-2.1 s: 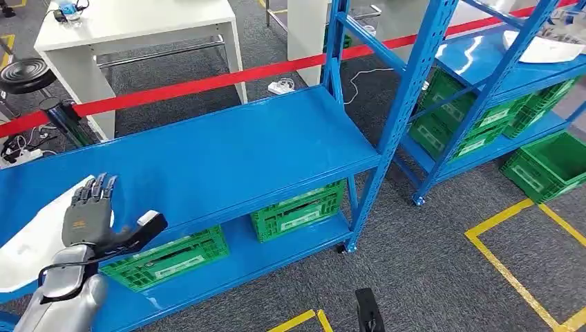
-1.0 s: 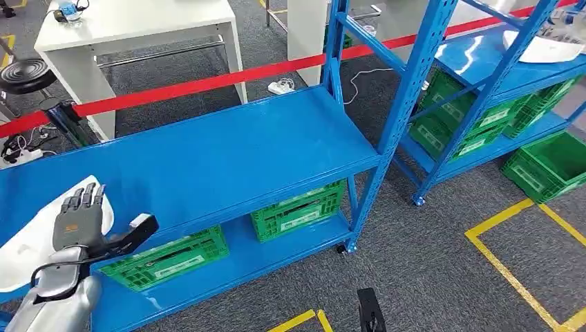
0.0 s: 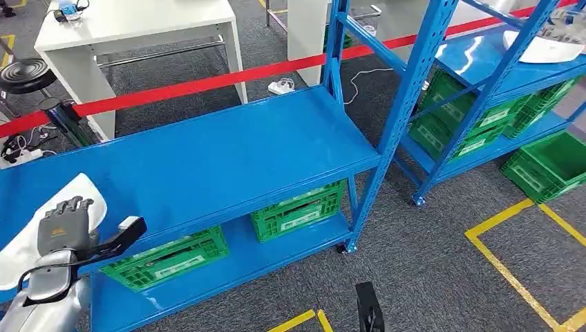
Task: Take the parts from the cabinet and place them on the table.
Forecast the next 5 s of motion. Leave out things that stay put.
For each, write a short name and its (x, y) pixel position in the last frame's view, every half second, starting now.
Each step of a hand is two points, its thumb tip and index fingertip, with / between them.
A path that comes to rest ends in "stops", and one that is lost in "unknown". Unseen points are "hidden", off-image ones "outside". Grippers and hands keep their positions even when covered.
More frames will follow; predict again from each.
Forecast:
white plastic part: (43, 233) (60, 216) (71, 204) stops
left robot hand: (94, 228)/(92, 201) (86, 231)/(84, 207) (82, 232)/(80, 212) (114, 225)/(96, 188) (138, 216)/(108, 173) (143, 209)/(107, 172) (158, 213)/(124, 175) (172, 219)/(148, 174) (159, 222)/(139, 176) (131, 228)/(110, 182) (106, 237)/(84, 190)

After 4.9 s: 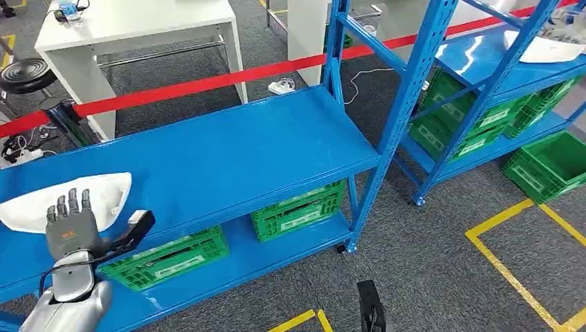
left robot hand: (108, 236)/(86, 189) (98, 240)/(76, 193) (105, 241)/(91, 193) (145, 223)/(134, 173) (138, 218)/(134, 182) (131, 213)/(134, 191) (149, 207)/(129, 173) (160, 201)/(127, 163) (160, 196)/(126, 161) stops

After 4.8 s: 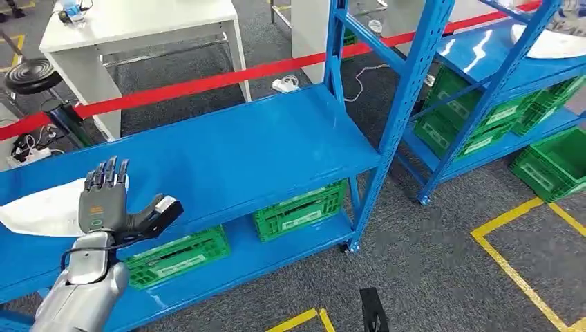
white plastic part: (65, 205) (53, 218) (49, 224) (47, 226) (49, 223) (54, 226) (58, 230) (66, 227) stops
left robot hand: (162, 194)/(126, 160) (165, 197)/(132, 163) (163, 198)/(129, 164) (156, 198)/(120, 164) (143, 191)/(102, 155) (136, 192)/(92, 159) (141, 203)/(103, 165) (131, 207)/(103, 163) (106, 201)/(90, 154) (105, 217)/(97, 167) (103, 232)/(104, 180)

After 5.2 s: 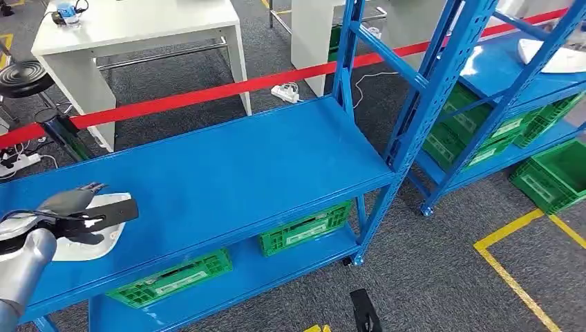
white plastic part: (63, 229) (63, 229) (57, 234) (61, 247) (61, 225) (80, 202) (113, 184) (115, 214) (109, 256) (105, 287) (111, 277)
left robot hand: (103, 238)/(106, 185) (101, 238)/(109, 188) (98, 236)/(109, 204) (97, 236)/(105, 210) (95, 213)/(98, 185) (94, 192)/(98, 161) (94, 176)/(103, 143) (89, 209)/(102, 176) (85, 254)/(98, 223) (81, 288)/(95, 257) (85, 282)/(99, 246)

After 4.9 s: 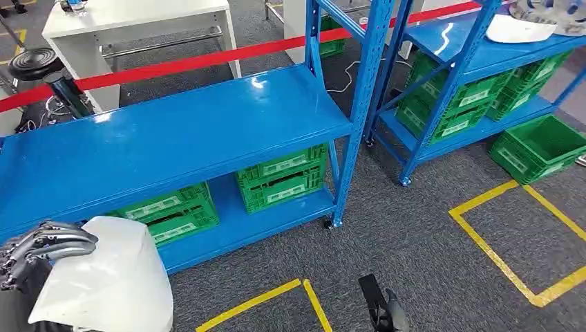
white plastic part: (108, 278) (124, 272) (128, 272) (132, 265) (134, 259) (131, 263) (129, 266) (112, 271) (96, 278) (105, 276) (110, 267)
left robot hand: (81, 282)/(95, 248) (101, 285)/(114, 239) (106, 284)/(119, 238) (109, 275)/(123, 230) (113, 267)/(126, 219) (111, 271)/(121, 225) (109, 275)/(117, 230) (95, 287)/(93, 237) (81, 300)/(73, 246) (90, 293)/(85, 242) (98, 281)/(93, 234)
right robot hand: (387, 290)/(395, 302) (387, 297)/(395, 309) (387, 293)/(394, 305) (387, 293)/(395, 306) (390, 295)/(398, 308) (388, 298)/(396, 309) (385, 301)/(393, 311) (389, 306)/(397, 315) (392, 308)/(400, 318) (394, 306)/(402, 317) (397, 306)/(404, 317)
human hand: outside outside outside outside outside outside outside (468, 135)/(465, 129) (455, 131)/(452, 125) (435, 122)/(431, 116) (398, 109)/(393, 102)

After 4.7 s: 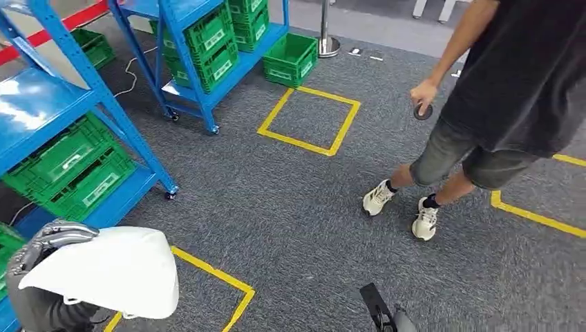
white plastic part: (111, 272) (109, 264) (107, 256) (104, 246) (108, 248) (102, 252) (99, 256) (107, 257) (120, 254) (124, 253) (126, 250)
left robot hand: (97, 287)/(93, 238) (98, 277)/(93, 231) (99, 267)/(93, 225) (99, 255)/(92, 216) (101, 259)/(95, 216) (96, 264)/(87, 220) (94, 270)/(82, 225) (100, 270)/(88, 226) (108, 267)/(99, 223) (110, 265)/(102, 223) (113, 259)/(106, 218)
human hand: (420, 114)/(416, 106) (383, 106)/(379, 100) (346, 99)/(342, 93) (307, 98)/(302, 93) (252, 94)/(246, 90) (202, 103)/(195, 98) (148, 117)/(140, 112) (92, 137)/(83, 133) (36, 161)/(26, 157) outside outside

